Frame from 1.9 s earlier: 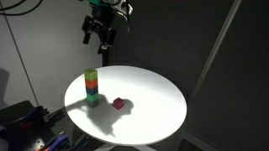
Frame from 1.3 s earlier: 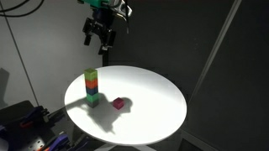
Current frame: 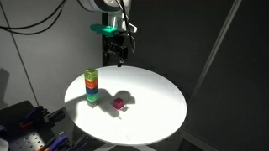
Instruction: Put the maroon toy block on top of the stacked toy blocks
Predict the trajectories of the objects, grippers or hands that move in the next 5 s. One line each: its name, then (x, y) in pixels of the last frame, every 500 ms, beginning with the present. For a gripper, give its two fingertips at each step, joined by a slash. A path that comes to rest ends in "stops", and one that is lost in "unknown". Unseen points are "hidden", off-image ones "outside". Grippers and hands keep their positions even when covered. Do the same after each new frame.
gripper: (119, 67)/(108, 61) (122, 74)/(111, 69) (124, 82)/(113, 77) (123, 85)/(113, 80) (124, 85)/(113, 80) (126, 87)/(116, 82) (127, 91)/(117, 86) (126, 95)/(116, 89) (127, 99)/(117, 93) stops

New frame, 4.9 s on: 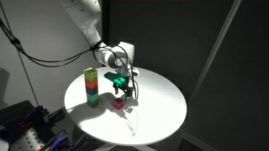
gripper: (126, 100)/(117, 95) (126, 101)/(117, 95) (124, 101)/(115, 96) (123, 103)/(114, 97) (124, 103)/(115, 97) (125, 103)/(116, 97) (125, 104)/(116, 99) (125, 105)/(116, 99) (123, 105)/(117, 101) (122, 103)/(117, 100) (123, 100)/(118, 98)

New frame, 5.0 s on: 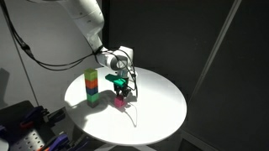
maroon toy block: (119, 102) (121, 96) (120, 89) (119, 82) (117, 75) (114, 69) (110, 64) (105, 62) (100, 62) (96, 63) (94, 63)
gripper: (123, 100)/(118, 98) (125, 95)/(119, 93) (124, 88)/(118, 86) (123, 81)/(117, 79) (121, 74)/(115, 72) (118, 68)/(112, 66) (114, 63)/(108, 61) (109, 61)/(103, 59) (103, 61)/(97, 59) (100, 62)/(93, 60) (98, 62)/(91, 61)

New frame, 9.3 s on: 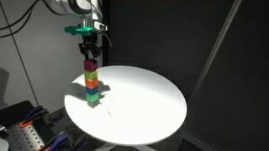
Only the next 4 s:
gripper: (94, 64)/(88, 62) (96, 63)/(87, 62) (97, 62)/(85, 60) (98, 61)/(86, 59) (96, 59)/(85, 56) (94, 54)/(85, 50) (94, 48)/(84, 44) (89, 46)/(79, 42) (82, 46)/(72, 43)

